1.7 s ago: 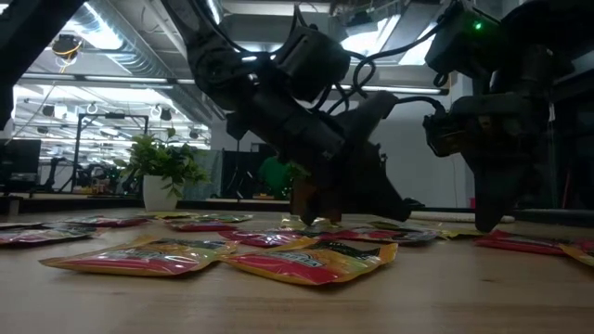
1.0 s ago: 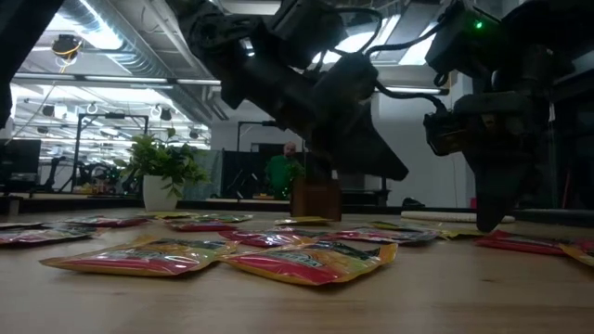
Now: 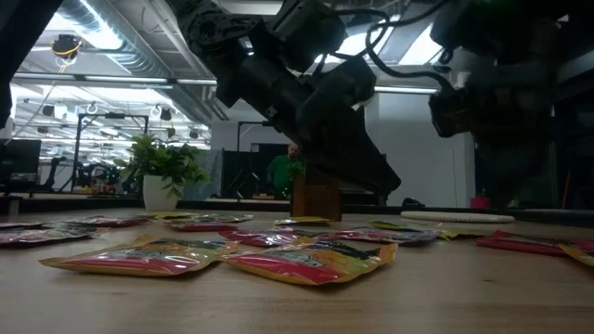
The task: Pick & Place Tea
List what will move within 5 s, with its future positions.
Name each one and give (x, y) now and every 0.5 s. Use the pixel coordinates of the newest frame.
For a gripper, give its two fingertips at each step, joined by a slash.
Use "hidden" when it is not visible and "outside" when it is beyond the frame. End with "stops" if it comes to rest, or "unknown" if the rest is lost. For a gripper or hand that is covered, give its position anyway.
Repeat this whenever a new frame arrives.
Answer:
yellow tea packet: (444, 231) (444, 231) (437, 229) (427, 225) (425, 225) (421, 225) (417, 224) (418, 222) (414, 206) (382, 154) (338, 95)
robot's left gripper: (388, 191)/(395, 184) (385, 193)/(392, 187) (384, 195)/(390, 189) (368, 208)/(379, 197) (372, 201)/(384, 180) (376, 217)/(391, 197) (383, 224)/(400, 202) (392, 215)/(392, 215) (394, 187)/(394, 187) (349, 141)/(349, 141) (315, 82)/(315, 82)
robot's right gripper: (500, 215)/(500, 215) (492, 218)/(492, 218) (484, 254)/(484, 254) (481, 255)/(481, 255) (477, 254)/(477, 254) (471, 253)/(471, 253) (469, 253)/(469, 253) (467, 252)/(467, 252) (468, 236)/(468, 236) (453, 183)/(454, 184) (404, 129)/(404, 130)

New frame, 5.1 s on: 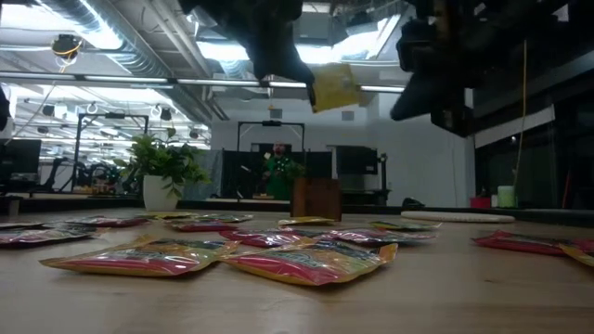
yellow tea packet: (333, 87) (317, 99) (308, 100) (313, 88) (306, 115) (301, 152) (301, 168) (300, 171) (299, 169) (299, 136) (291, 114)
robot's left gripper: (311, 83)/(311, 83) (298, 96)/(298, 96) (287, 96)/(287, 96) (299, 73)/(299, 73) (290, 111)/(290, 111) (288, 154)/(288, 154) (291, 161)/(291, 162) (291, 163)/(291, 163) (289, 165)/(289, 165) (294, 130)/(294, 130) (281, 100)/(281, 100)
robot's right gripper: (390, 118)/(390, 120) (352, 83)/(355, 93) (341, 74)/(350, 101) (341, 73)/(348, 99) (341, 68)/(348, 95) (342, 57)/(348, 87) (343, 55)/(349, 85) (343, 55)/(348, 85) (343, 54)/(348, 85) (343, 49)/(347, 80) (343, 30)/(344, 62)

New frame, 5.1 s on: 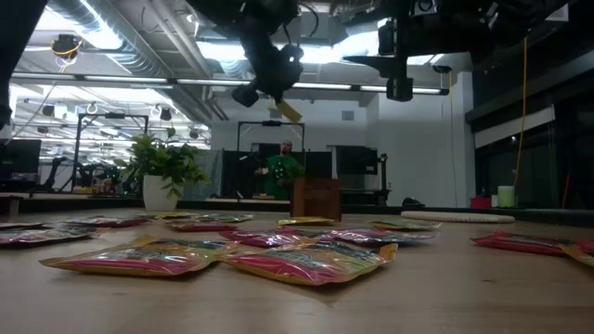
yellow tea packet: (289, 111) (289, 133) (296, 157) (303, 161) (310, 165) (307, 170) (304, 177) (303, 184) hidden hidden hidden
robot's left gripper: (280, 104)/(280, 104) (284, 126)/(284, 126) (291, 146)/(291, 146) (299, 152)/(299, 152) (301, 153)/(301, 153) (299, 158)/(299, 158) (296, 163)/(296, 163) (295, 175)/(295, 176) (297, 176)/(295, 177) (297, 171)/(290, 175) (290, 158)/(284, 162)
robot's right gripper: (343, 28)/(344, 60) (343, 28)/(344, 60) (344, 25)/(345, 58) outside/(362, 20) (403, 37)/(403, 41) (420, 103)/(421, 104) stops

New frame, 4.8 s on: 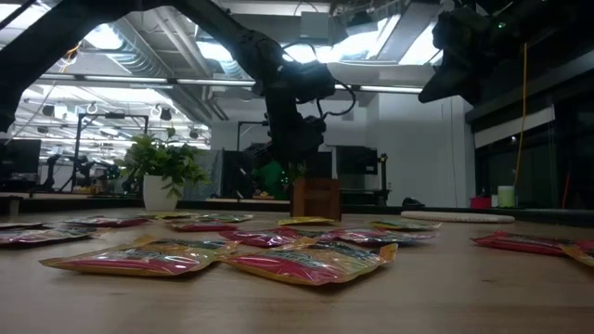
robot's left gripper: (294, 167)/(287, 172) (287, 132)/(284, 137) (288, 86)/(289, 87) (292, 66)/(293, 64) (296, 64)/(297, 61) (262, 59)/(261, 55) outside outside (293, 2)/outside (292, 55)/(292, 50) (300, 83)/(301, 78)
robot's right gripper: (420, 102)/(421, 104) (421, 102)/(421, 103) (425, 92)/(425, 94) (431, 81)/(430, 84) (435, 105)/(435, 108) (435, 108)/(435, 111) (425, 105)/(425, 108) (420, 100)/(419, 103) (417, 102)/(417, 105) (414, 146)/(414, 146) (433, 196)/(433, 196)

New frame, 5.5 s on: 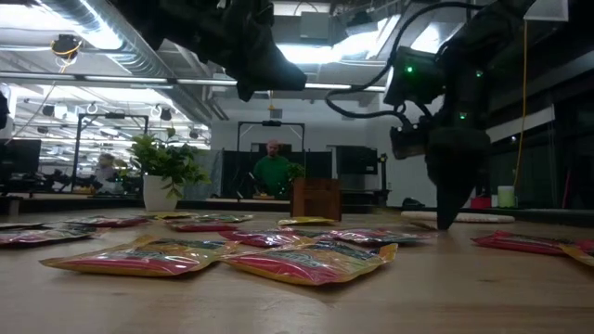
robot's left gripper: (304, 88)/(306, 82) (307, 138)/(312, 130) (322, 164)/(337, 134) (320, 190)/(339, 160) (336, 204)/(359, 177) (335, 207)/(359, 181) (341, 193)/(359, 183) (352, 200)/(359, 210) (355, 204)/(362, 218) (379, 203)/(385, 221) (382, 205)/(384, 218)

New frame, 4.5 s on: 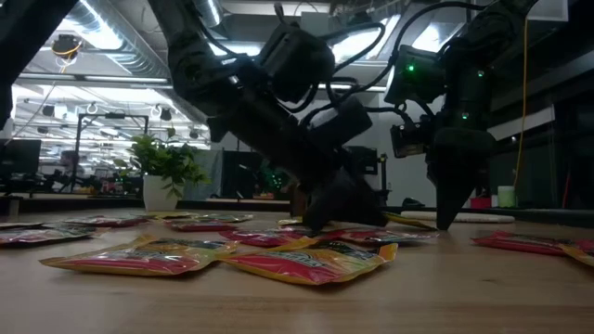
yellow-green tea packet: (404, 220) (404, 217) (403, 217) (390, 208) (372, 157) (350, 89) (342, 49) (352, 40) (352, 48) (353, 56) (353, 57)
red tea packet: (265, 238) (265, 238) (265, 238) (258, 239) (250, 239) stops
robot's left gripper: (378, 203)/(384, 222) (383, 205)/(384, 218) (380, 215)/(380, 216) (366, 216)/(366, 216) (360, 148)/(360, 148) (337, 68)/(337, 68) (334, 45)/(334, 46) (339, 37)/(339, 37) (337, 37)/(337, 37) (323, 5)/outside (317, 17)/outside
robot's right gripper: (441, 237)/(441, 237) (436, 236)/(436, 236) (433, 235)/(433, 235) (433, 209)/(433, 209) (411, 136)/(411, 138) (372, 54)/(375, 68) (362, 40)/(366, 63) (361, 43)/(365, 65) (362, 51)/(362, 52) (363, 51)/(363, 51) (365, 43)/(365, 43)

